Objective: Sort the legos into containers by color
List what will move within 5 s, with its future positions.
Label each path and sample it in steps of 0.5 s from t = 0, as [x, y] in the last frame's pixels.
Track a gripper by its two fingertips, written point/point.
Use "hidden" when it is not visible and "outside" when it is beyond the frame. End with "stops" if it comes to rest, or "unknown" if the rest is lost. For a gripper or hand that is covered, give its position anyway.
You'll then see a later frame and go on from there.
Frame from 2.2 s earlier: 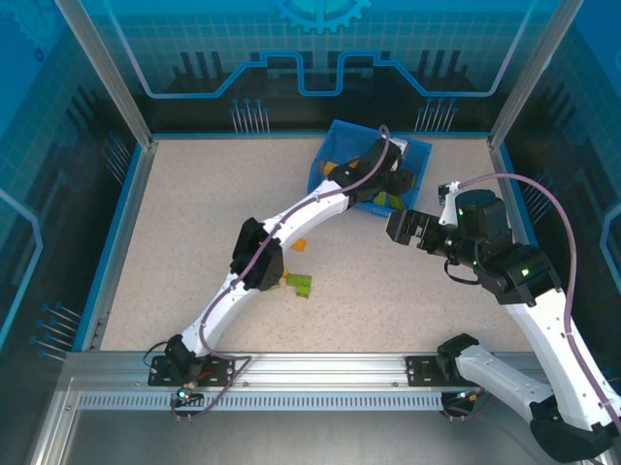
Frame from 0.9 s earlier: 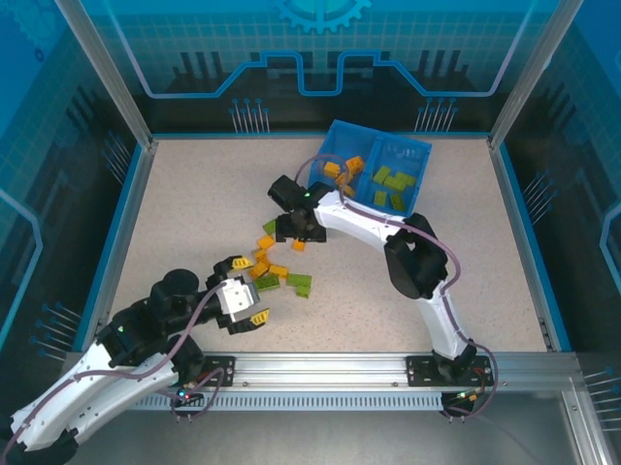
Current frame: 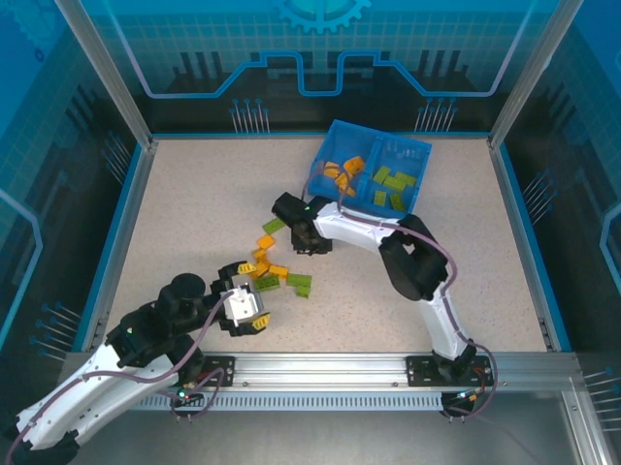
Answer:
long green lego brick: [275, 225] [275, 225] [275, 225] [275, 225] [275, 225] [275, 225] [276, 227] [281, 224] [354, 171] [382, 165] [389, 166]
robot's left gripper: [257, 272]/[268, 312] [252, 259]/[271, 298] [222, 239]/[258, 255] [223, 244]/[255, 239] [262, 216]/[290, 217] [269, 221]/[289, 227] [270, 227]/[279, 230] [276, 221]/[284, 224] [348, 179]/[356, 183] [378, 172]/[387, 175] [393, 168]/[408, 175]
robot's right gripper: [308, 248]/[318, 248] [329, 177]/[340, 176] [327, 161]/[342, 160] [332, 147]/[352, 146] [351, 205]/[379, 194] [348, 247]/[375, 235] [344, 249]/[369, 238] [341, 246]/[367, 237] [353, 234]/[384, 227] [384, 227]/[418, 226] [392, 231]/[427, 231]

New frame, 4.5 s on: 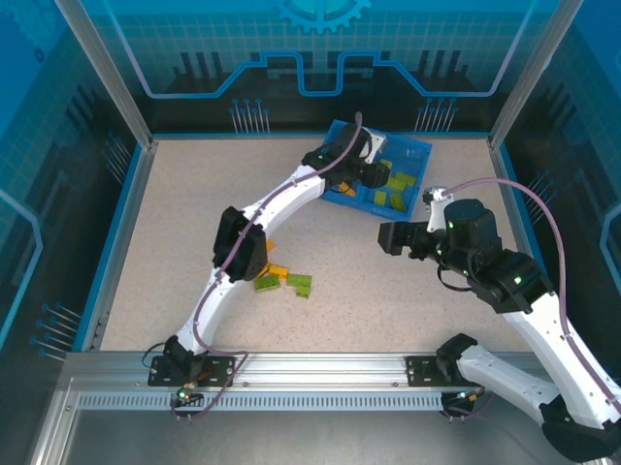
long green lego brick: [382, 165] [389, 166] [397, 167] [404, 169] [404, 169] [404, 169] [404, 169] [404, 169] [404, 169] [404, 169] hidden
orange lego brick: [278, 271] [278, 271] [278, 271] [278, 271] hidden hidden hidden hidden hidden [332, 184] [334, 186]
robot's left gripper: [377, 173]/[386, 176] [393, 168]/[409, 175] [331, 156]/[350, 170] [238, 221]/[264, 247] [239, 272]/[252, 315] [244, 281]/[250, 325] [246, 282]/[252, 326] [252, 264]/[265, 306] [239, 235]/[271, 257] [228, 236]/[265, 239] [242, 245]/[275, 242]
robot's right gripper: [384, 227]/[418, 226] [392, 231]/[427, 231] [374, 228]/[409, 227] [305, 260]/[333, 245] [272, 282]/[288, 265] [276, 275]/[283, 266] [283, 269]/[287, 264] [299, 205]/[305, 201] [331, 157]/[337, 155] [329, 172]/[339, 169] [338, 173]/[356, 167]

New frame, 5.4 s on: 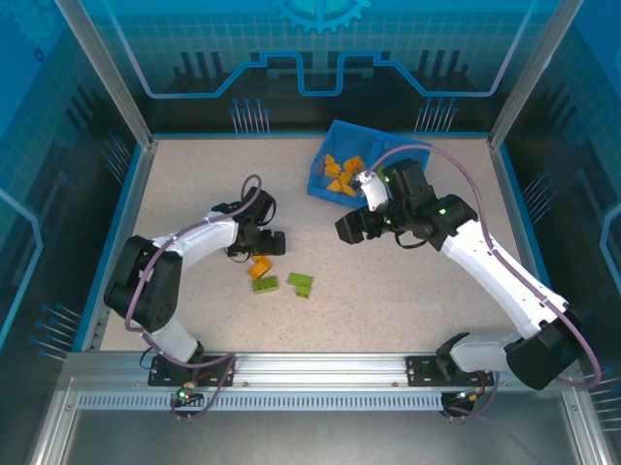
orange lego brick: hidden hidden hidden hidden [276, 220] hidden [340, 174] stops
robot's left gripper: [244, 250]/[276, 249] [252, 245]/[274, 246] [255, 245]/[269, 246] [253, 242]/[263, 242] [308, 183]/[318, 183] [336, 166]/[345, 166] [331, 151]/[353, 153] [260, 203]/[286, 203] [240, 288]/[274, 278] [252, 292]/[280, 284] [268, 285]/[288, 281]
robot's right gripper: [338, 227]/[359, 216] [339, 229]/[360, 218] [340, 228]/[362, 219] [333, 231]/[354, 223] [337, 222]/[361, 215] [355, 221]/[386, 216] [358, 220]/[391, 215] [344, 221]/[376, 216] [336, 224]/[367, 219] stops

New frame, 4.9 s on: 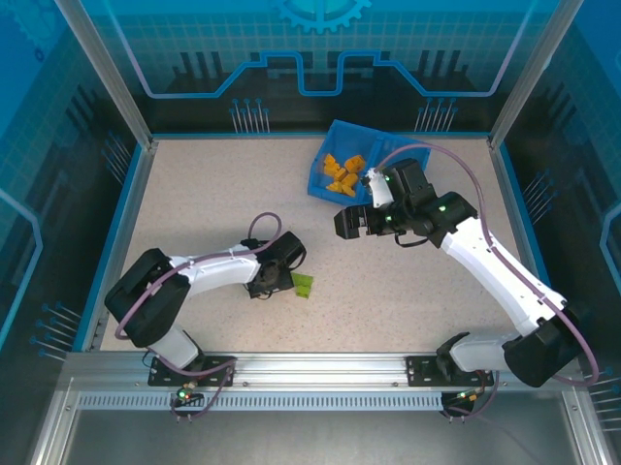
small green lego brick: [303, 291] [303, 291] [303, 291] [303, 291] [303, 291] [303, 291] hidden hidden [295, 279] [316, 235] hidden
robot's left gripper: [261, 289]/[281, 283] [322, 222]/[344, 222] [382, 185]/[402, 189] [379, 181]/[406, 186] [347, 158]/[380, 167] [259, 213]/[289, 246] [255, 271]/[264, 315] [259, 275]/[265, 320] [261, 278]/[265, 323] [276, 263]/[286, 307] [274, 244]/[298, 274]
robot's right gripper: [338, 225]/[369, 221] [348, 221]/[378, 215] [393, 217]/[430, 217] [397, 220]/[434, 220] [385, 224]/[422, 221] [320, 277]/[342, 259] [300, 295]/[310, 280] [300, 299]/[306, 288] [305, 291]/[309, 284] [345, 206]/[352, 203] [387, 163]/[394, 164]

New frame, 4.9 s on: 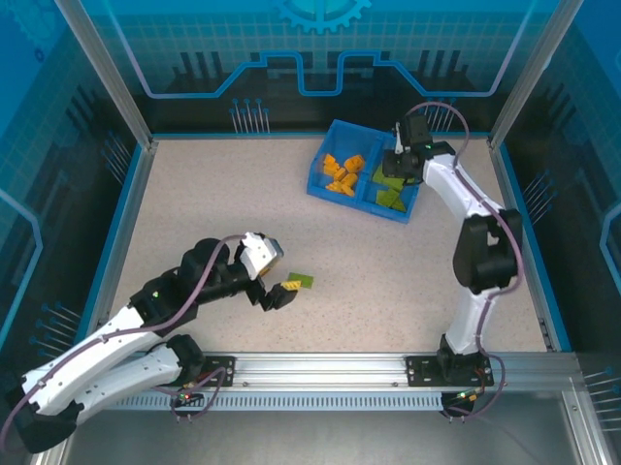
long green lego brick: [301, 280] [301, 280] [301, 280] [301, 280] hidden hidden hidden hidden hidden [408, 187] [408, 187]
robot's left gripper: [278, 247]/[299, 281] [264, 244]/[297, 257] [277, 268]/[311, 267] [288, 273]/[321, 273] [286, 279]/[315, 281] [291, 279]/[311, 280] [332, 222]/[353, 224] [380, 177]/[399, 181] [383, 169]/[410, 174] [343, 157]/[373, 166] [232, 217]/[265, 248]
robot's right gripper: [388, 168]/[395, 168] [385, 152]/[397, 154] [381, 177]/[402, 180] [373, 207]/[401, 208] [370, 211]/[397, 212] [360, 239]/[383, 240] [384, 216]/[412, 218] [419, 214]/[451, 220] [420, 215]/[451, 222] [402, 211]/[433, 215] [295, 243]/[322, 231]

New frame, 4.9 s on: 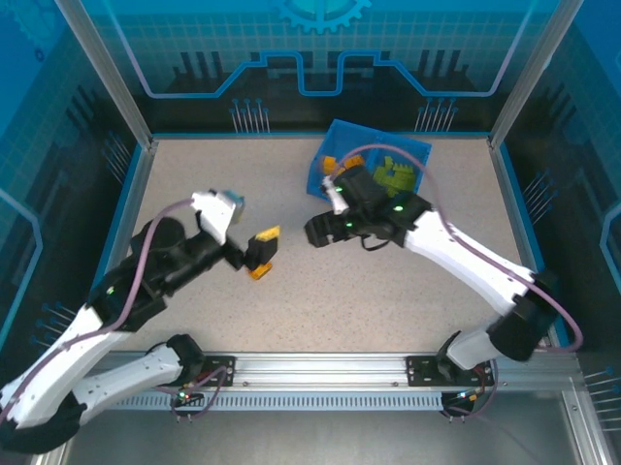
orange lego brick: [260, 268] [260, 268] hidden hidden hidden hidden hidden hidden hidden [343, 165] hidden
robot's left gripper: [245, 200]/[279, 227] [232, 265]/[250, 306] [234, 272]/[248, 314] [235, 274]/[247, 316] [234, 249]/[258, 287] [246, 238]/[275, 268] [237, 237]/[272, 249] [238, 245]/[273, 242] [238, 256]/[265, 252] [247, 261]/[258, 259] [289, 213]/[299, 212]
robot's right gripper: [313, 232]/[341, 222] [256, 279]/[282, 257] [249, 282]/[271, 261] [259, 278]/[274, 265] [288, 203]/[307, 194] [328, 145]/[347, 141] [331, 142]/[356, 138] [330, 147]/[357, 144] [322, 222]/[347, 214] [322, 223]/[348, 215] [323, 216]/[348, 210]

